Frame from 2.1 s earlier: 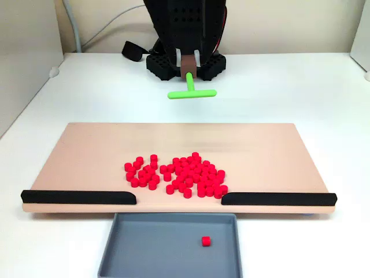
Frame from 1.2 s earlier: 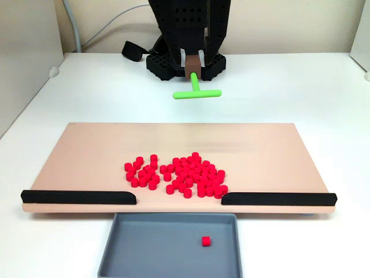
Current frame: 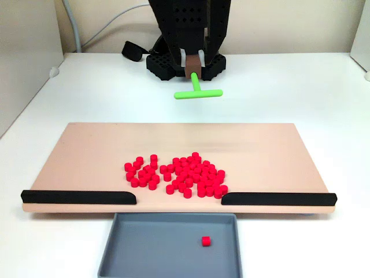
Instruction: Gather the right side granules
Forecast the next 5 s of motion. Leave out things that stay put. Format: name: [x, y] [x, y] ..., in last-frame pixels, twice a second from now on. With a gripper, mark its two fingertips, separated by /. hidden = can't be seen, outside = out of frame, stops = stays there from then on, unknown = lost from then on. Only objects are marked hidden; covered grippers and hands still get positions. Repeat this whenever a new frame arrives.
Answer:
green T-shaped pusher with brown handle: [195, 79] [199, 83] [181, 85] [143, 87] [117, 92] [95, 103] [79, 125] [80, 141] [84, 151] [90, 155] [94, 160]
gripper: [182, 62]/[195, 62] [184, 71]/[197, 70] [156, 68]/[168, 67] [115, 73]/[125, 69] [85, 79]/[93, 74] [64, 97]/[72, 91] [51, 119]/[59, 114] [49, 140]/[57, 134] [56, 148]/[64, 142] [57, 154]/[65, 147] [61, 157]/[69, 150]

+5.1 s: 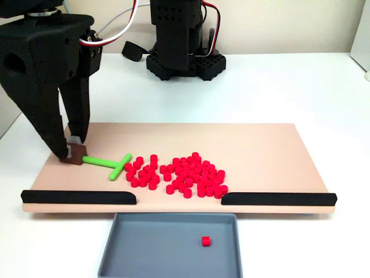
green T-shaped pusher with brown handle: [94, 160] [99, 162] [103, 164] [107, 166] [111, 168] [116, 169] [120, 170] [125, 171] [116, 158] [99, 135] [128, 109]
pile of red granules: [179, 175] [180, 175] [181, 175] [182, 175] [184, 175] [186, 175] [187, 175] stops
gripper: [64, 158]/[72, 151] [73, 161]/[80, 154] [75, 164]/[81, 157] [82, 168]/[88, 160] [84, 170]/[91, 162] [91, 171]/[97, 164] [95, 172]/[101, 165] [101, 173]/[107, 166] [99, 173]/[104, 165] [65, 148]/[73, 142] [97, 83]/[111, 82]

